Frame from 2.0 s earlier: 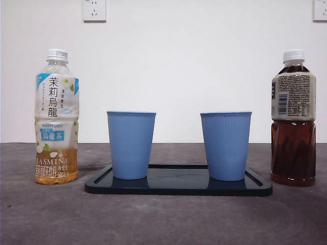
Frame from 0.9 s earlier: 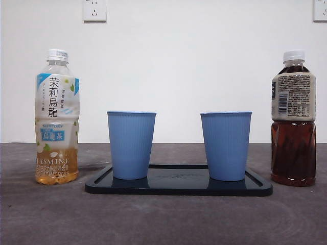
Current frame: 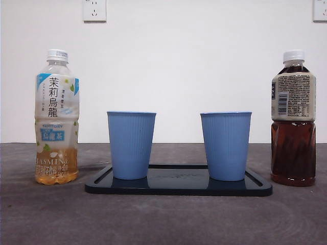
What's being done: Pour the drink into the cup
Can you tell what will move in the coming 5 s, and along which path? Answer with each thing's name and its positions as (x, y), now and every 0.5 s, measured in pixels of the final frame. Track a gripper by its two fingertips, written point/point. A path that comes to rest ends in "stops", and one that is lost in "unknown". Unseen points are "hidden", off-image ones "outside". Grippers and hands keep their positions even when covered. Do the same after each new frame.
dark tea bottle: (293, 119) (293, 119) (293, 119) (293, 119) (293, 119) (294, 119) (295, 119) (290, 116) (297, 74) (298, 56) (295, 75)
right gripper: outside outside outside outside (293, 84)/(320, 95) (279, 108)/(308, 114) (276, 118)/(301, 122) (270, 118)/(293, 121) (278, 79)/(299, 79) (298, 73)/(301, 67) (308, 93)/(304, 86)

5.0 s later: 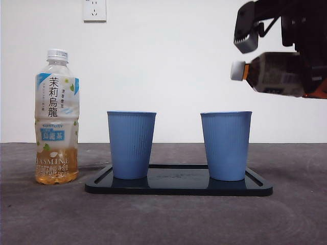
dark tea bottle: (295, 75) (298, 78) (301, 74) (291, 81) (310, 52) (302, 81) (298, 112) (295, 119) (294, 119) (299, 119) (299, 119)
right gripper: (308, 93)/(303, 86) (313, 94)/(307, 88) (316, 91)/(309, 85) (297, 97)/(297, 91) (302, 63)/(315, 60) (285, 88)/(307, 89) (280, 117)/(303, 116) (276, 122)/(302, 121) (271, 121)/(308, 121) (274, 92)/(321, 94) (288, 56)/(326, 59)

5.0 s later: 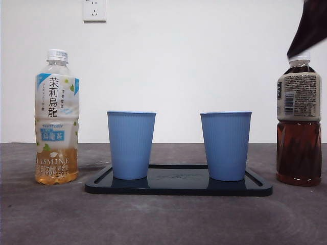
jasmine oolong tea bottle: (57, 118) (57, 118) (57, 118) (57, 118) (57, 118) (57, 118) (57, 118) (56, 118) (56, 118) (52, 102) (43, 82)
left gripper: outside outside (38, 57)/(0, 78) (54, 83)/(9, 103) (77, 96)/(34, 113) (85, 105)/(43, 119) (87, 117)/(47, 127) (79, 119)/(51, 125) (77, 120)/(54, 124) (74, 105)/(49, 109) (65, 84)/(39, 89)

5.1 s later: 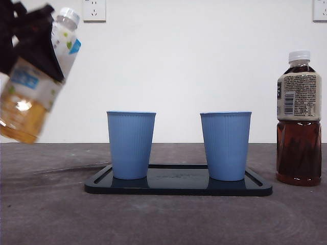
jasmine oolong tea bottle: (40, 78) (30, 53) (46, 49) (63, 64) (61, 65) (59, 70) (58, 72) (57, 74) (57, 75) (52, 61) (32, 18)
left gripper: (63, 80)/(37, 84) (44, 62)/(26, 63) (55, 65)/(45, 64) (65, 82)/(62, 78) (59, 85)/(60, 80) (57, 91)/(59, 86) (54, 93)/(57, 88) (53, 95)/(56, 89) (52, 95)/(55, 90) (50, 81)/(50, 77) (45, 35)/(33, 35)

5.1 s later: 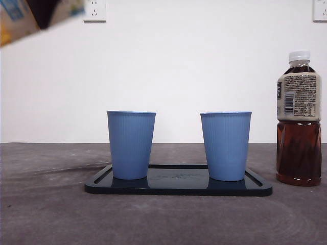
jasmine oolong tea bottle: (30, 12) (8, 15) (33, 76) (42, 104) (61, 113) (68, 118) (69, 118) (68, 118) (65, 118) stops
left gripper: (44, 29)/(31, 30) outside (57, 77)/(28, 79) (66, 106)/(39, 112) (81, 115)/(57, 120) (88, 120)/(64, 123) (91, 120)/(66, 123) (94, 118)/(60, 122) (93, 104)/(50, 111) (85, 67)/(40, 80) (79, 40)/(34, 59)

